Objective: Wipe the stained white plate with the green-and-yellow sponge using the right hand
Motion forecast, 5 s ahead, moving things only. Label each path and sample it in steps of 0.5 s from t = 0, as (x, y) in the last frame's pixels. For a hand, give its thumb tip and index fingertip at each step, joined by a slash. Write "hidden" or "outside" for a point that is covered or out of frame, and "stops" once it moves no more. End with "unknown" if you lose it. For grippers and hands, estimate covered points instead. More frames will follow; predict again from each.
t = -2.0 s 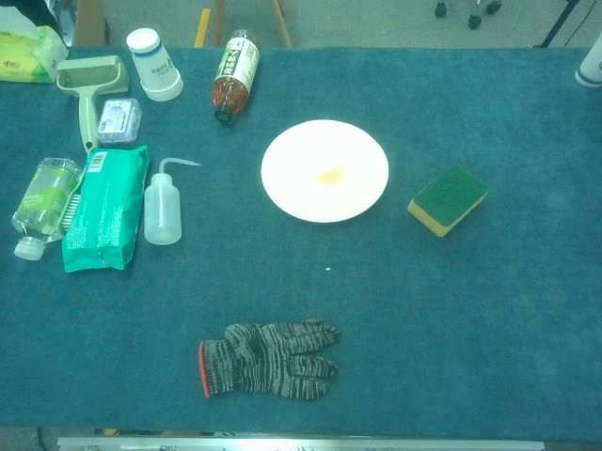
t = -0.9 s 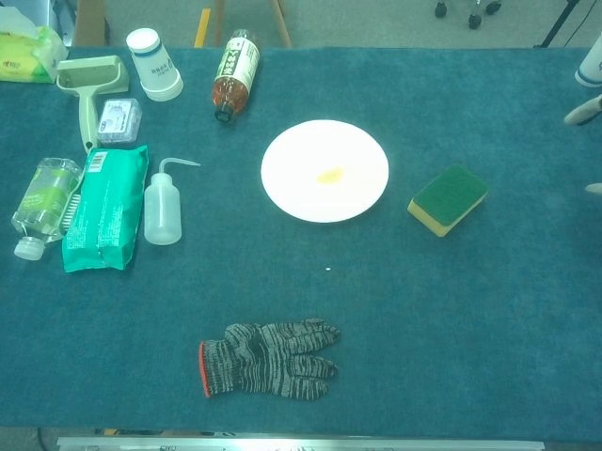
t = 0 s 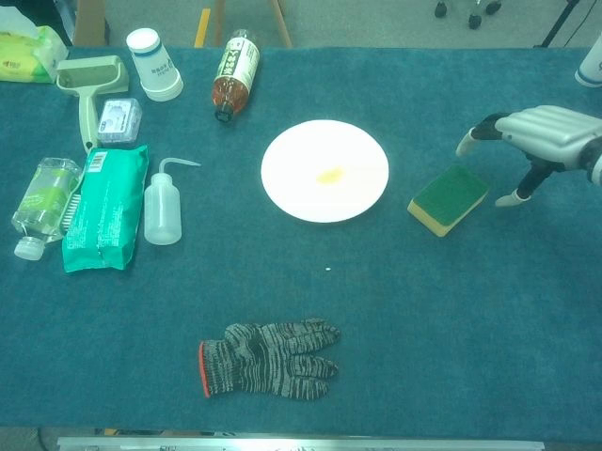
green-and-yellow sponge: (449, 200) (449, 200) (449, 200) (447, 196) (434, 162) (387, 148) (354, 151) (346, 155) (351, 149) (335, 141) (339, 150)
five-fingered robot hand: (497, 204)/(458, 153) (480, 210)/(443, 166) (473, 212)/(436, 169) (469, 208)/(442, 171) (458, 174)/(429, 134) (409, 157)/(383, 122) (377, 158)/(350, 125) (370, 160)/(343, 129) (376, 154)/(349, 124) (360, 149)/(333, 117) (365, 156)/(337, 126)

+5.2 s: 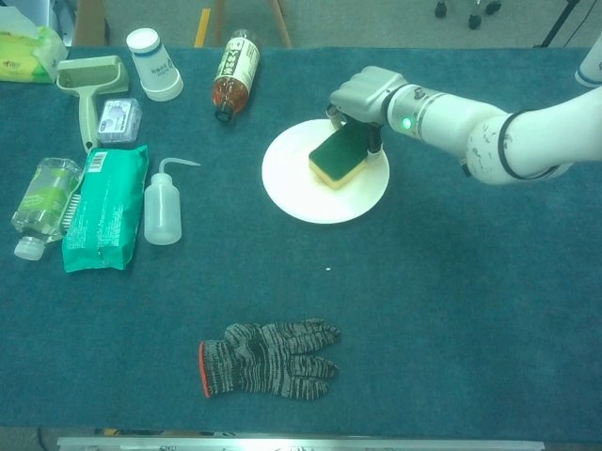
green-and-yellow sponge: (341, 154) (359, 140) (335, 155) (355, 151) (353, 144) (360, 144) (356, 144) (352, 147) (361, 143) (368, 135) (365, 150)
stained white plate: (325, 171) (325, 171) (325, 171) (335, 167) (335, 167) (335, 167) (335, 167) (335, 167) (341, 166) (348, 163) (349, 163)
five-fingered robot hand: (367, 159)/(339, 130) (385, 148)/(357, 116) (360, 159)/(332, 129) (380, 155)/(352, 127) (380, 148)/(351, 119) (386, 148)/(358, 119) (383, 148)/(355, 118) (378, 152)/(350, 122) (387, 148)/(359, 118) (394, 142)/(366, 111) (391, 154)/(363, 126)

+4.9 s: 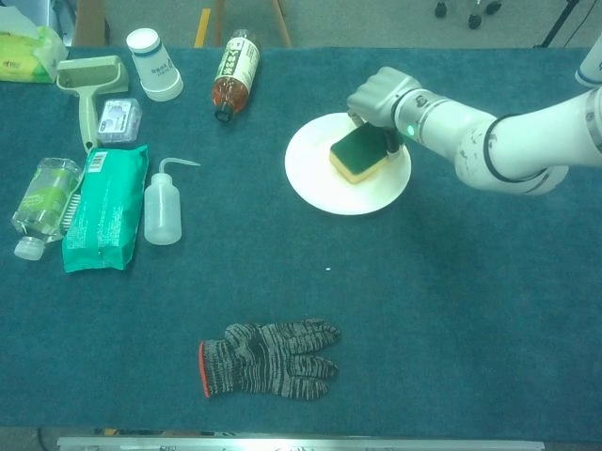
green-and-yellow sponge: (363, 151) (372, 147) (375, 149) (374, 148) (366, 144) (374, 149) (387, 140) (382, 138) (381, 148) (396, 140) (401, 142)
five-fingered robot hand: (388, 156)/(360, 128) (398, 151)/(370, 121) (400, 152)/(373, 124) (400, 152)/(372, 123) (392, 150)/(365, 119) (400, 153)/(372, 124) (414, 146)/(385, 115) (409, 145)/(381, 114) (408, 153)/(379, 123) (424, 146)/(395, 115) (428, 152)/(399, 117)

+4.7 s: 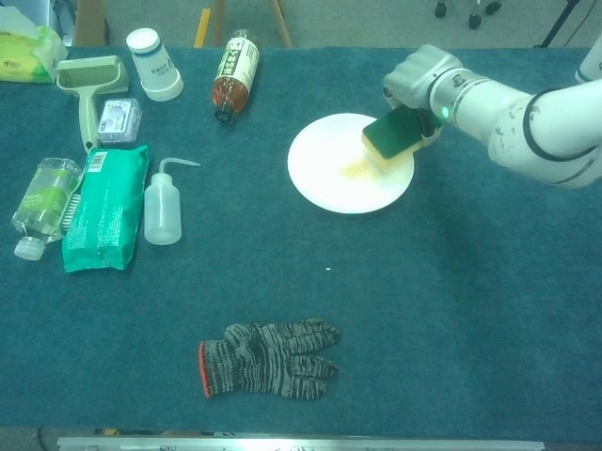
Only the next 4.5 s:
green-and-yellow sponge: (397, 134) (404, 147) (446, 180) (451, 228) stops
five-fingered robot hand: (424, 143)/(396, 110) (431, 158)/(401, 121) (475, 195)/(442, 155) (482, 237)/(445, 202) (510, 212)/(464, 140) (527, 196)/(476, 102) outside outside outside (600, 202)/(568, 135)

